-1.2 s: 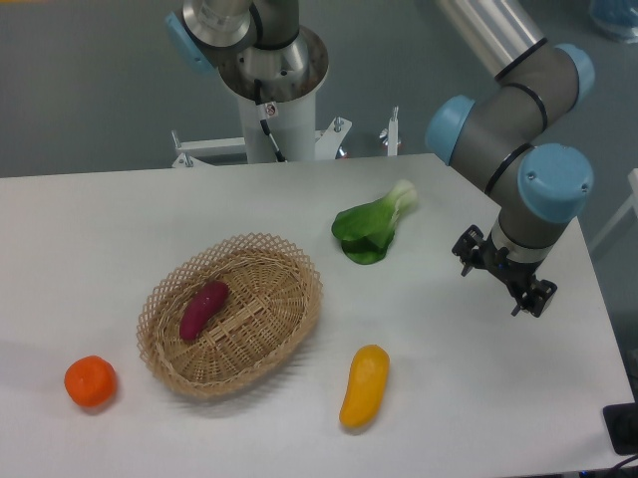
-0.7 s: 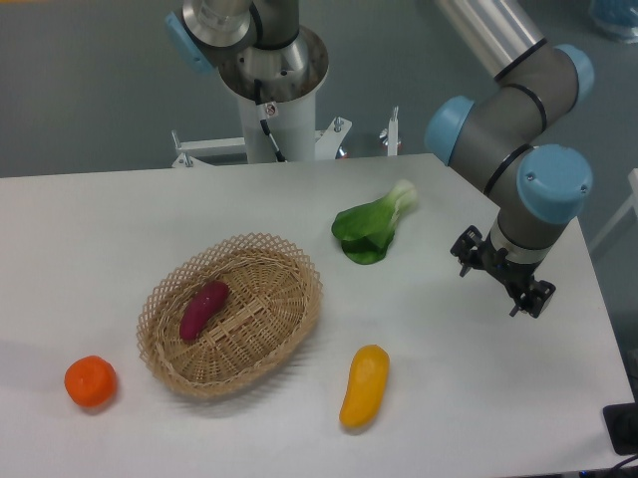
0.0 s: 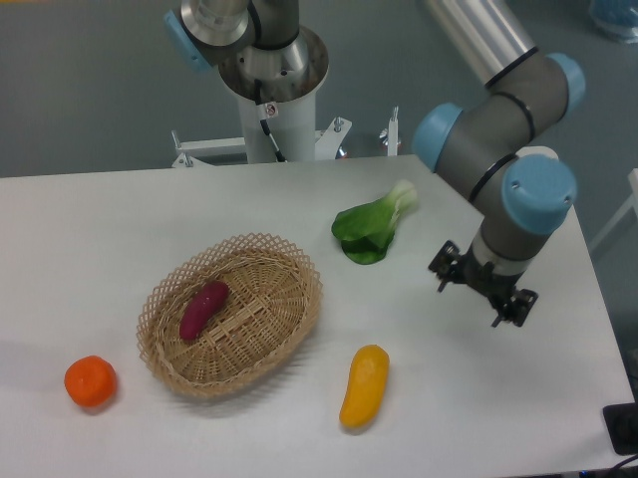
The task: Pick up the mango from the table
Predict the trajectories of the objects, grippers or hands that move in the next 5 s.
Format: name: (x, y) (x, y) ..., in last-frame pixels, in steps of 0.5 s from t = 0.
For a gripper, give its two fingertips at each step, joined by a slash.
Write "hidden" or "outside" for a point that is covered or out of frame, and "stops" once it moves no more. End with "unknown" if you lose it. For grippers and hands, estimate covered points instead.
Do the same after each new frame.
yellow mango: (365, 386) (365, 386) (365, 386) (365, 386) (365, 386) (365, 386) (372, 382) (382, 376) (399, 365) (434, 341) (459, 325)
gripper: (498, 317)/(449, 285) (449, 352)/(396, 328) (420, 377)/(367, 355) (405, 388)/(352, 369) (394, 391)/(342, 372) (388, 393)/(338, 373) (376, 389)/(349, 379) (387, 385)/(359, 374) (417, 371)/(387, 358) (456, 344)/(425, 330) (476, 334)/(444, 321)

